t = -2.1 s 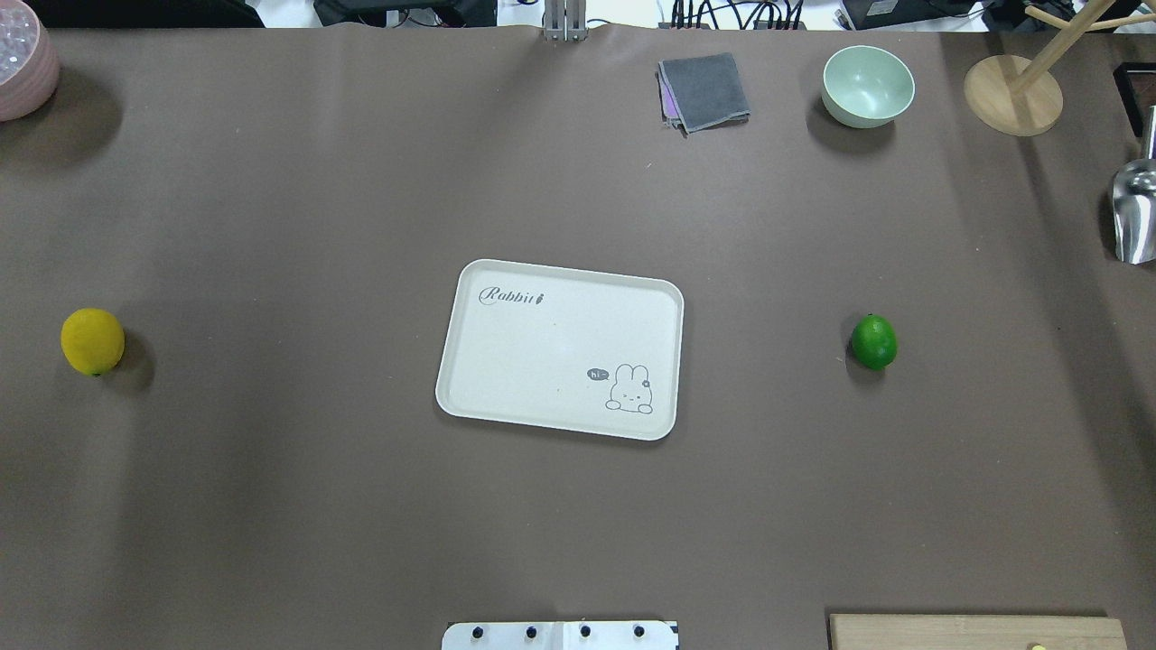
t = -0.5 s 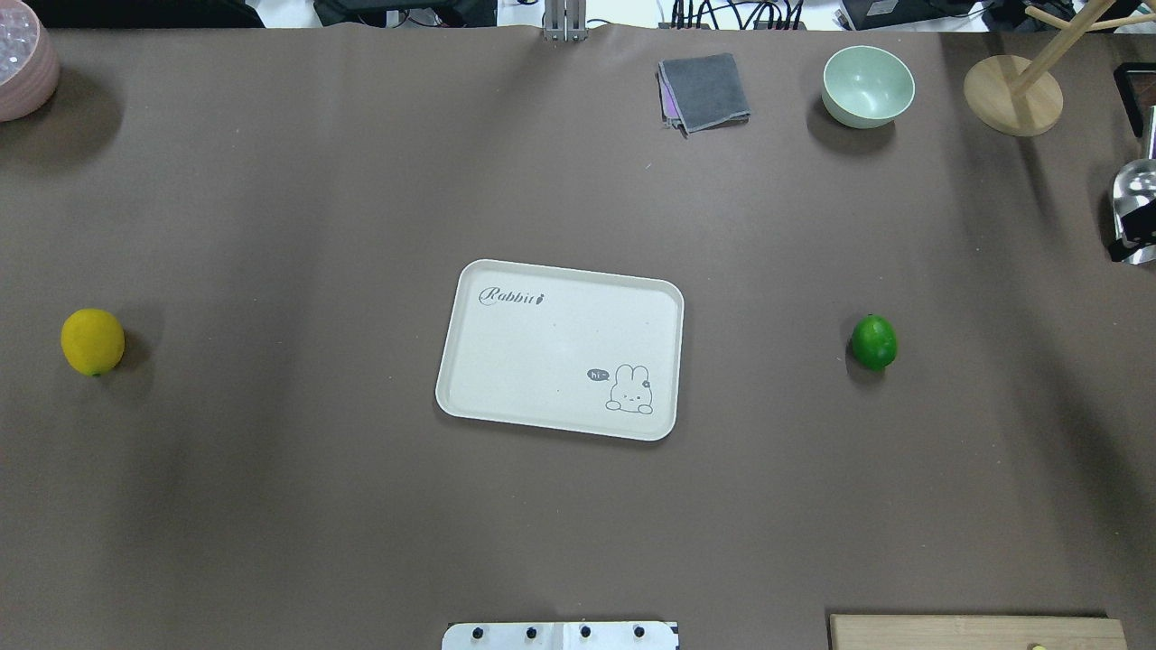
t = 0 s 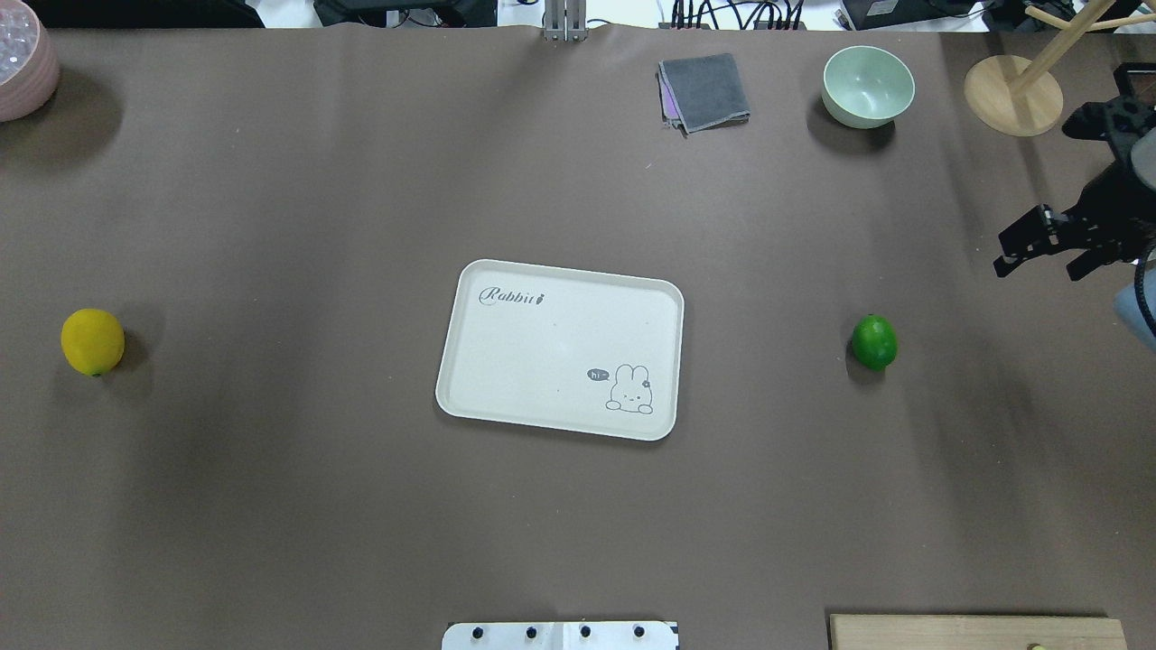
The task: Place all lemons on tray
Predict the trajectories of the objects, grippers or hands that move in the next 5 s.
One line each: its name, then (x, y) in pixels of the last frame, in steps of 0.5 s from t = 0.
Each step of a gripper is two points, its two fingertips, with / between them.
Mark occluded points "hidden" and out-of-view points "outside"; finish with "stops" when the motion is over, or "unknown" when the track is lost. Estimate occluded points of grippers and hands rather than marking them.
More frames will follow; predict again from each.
yellow lemon: (92, 341) (92, 341) (92, 341) (92, 341) (92, 341) (94, 343) (93, 344) (94, 347) (85, 283) (114, 208) (181, 158)
green lime: (874, 341) (874, 341) (874, 341) (874, 341) (874, 341) (874, 344) (857, 324) (796, 299) (724, 299) (671, 310) (633, 323)
robot's left gripper: outside outside outside/(56, 254) (37, 301)/(104, 284) (62, 321)/(128, 304) (60, 346)/(125, 331) (70, 350)/(120, 339) (82, 357)/(128, 346) (64, 294)/(114, 286) (72, 198)/(128, 191) (141, 145)/(200, 135)
robot's right gripper: (999, 272)/(1068, 275) (910, 309)/(977, 307) (870, 331)/(937, 330) (861, 336)/(927, 336) (847, 341)/(909, 339) (849, 348)/(892, 346) (840, 334)/(877, 334) (775, 295)/(812, 299) (700, 303)/(738, 307) (633, 311)/(669, 312) (609, 329)/(646, 328)

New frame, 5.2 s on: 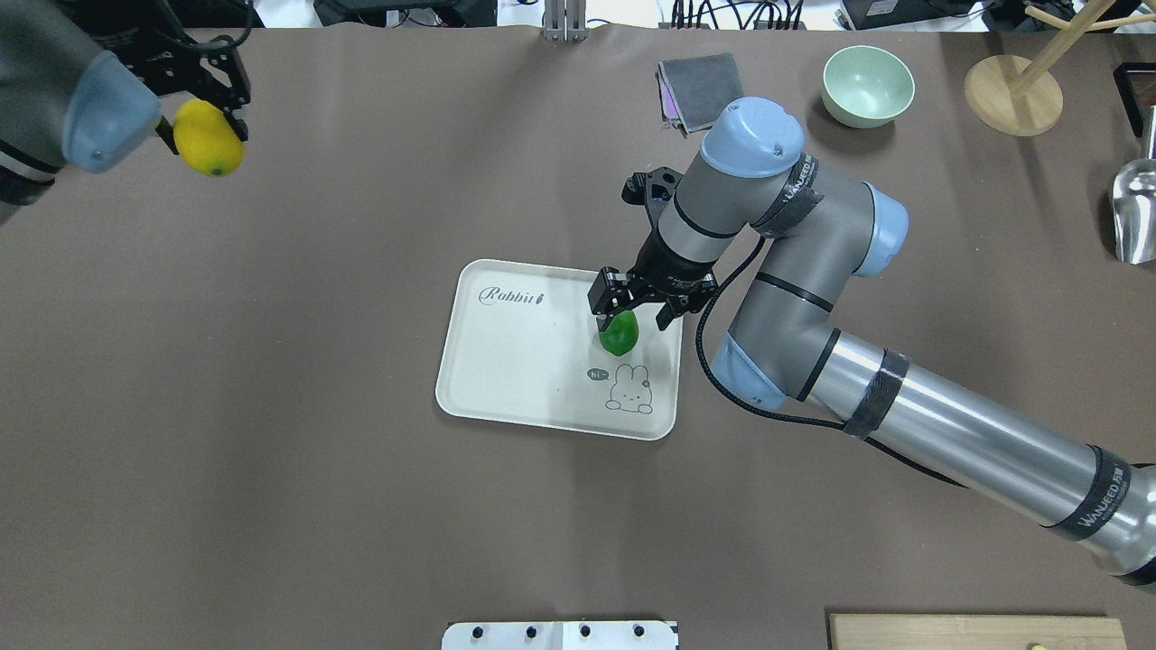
yellow lemon: (208, 137) (337, 192) (441, 253) (502, 298) (512, 324) (508, 337) stops
robot's left gripper: (191, 152)/(249, 140) (319, 208)/(373, 192) (427, 272)/(479, 256) (480, 303)/(527, 286) (488, 330)/(533, 316) (484, 342)/(529, 329) (472, 330)/(536, 312) (402, 275)/(472, 254) (241, 240)/(317, 226) (55, 225)/(135, 218) outside
robot's right gripper: (603, 326)/(657, 325) (640, 281)/(700, 284) (721, 256)/(778, 261) (772, 242)/(827, 245) (860, 297)/(913, 296) (941, 336)/(994, 333) (1028, 315)/(1087, 316) (1131, 294)/outside outside outside outside

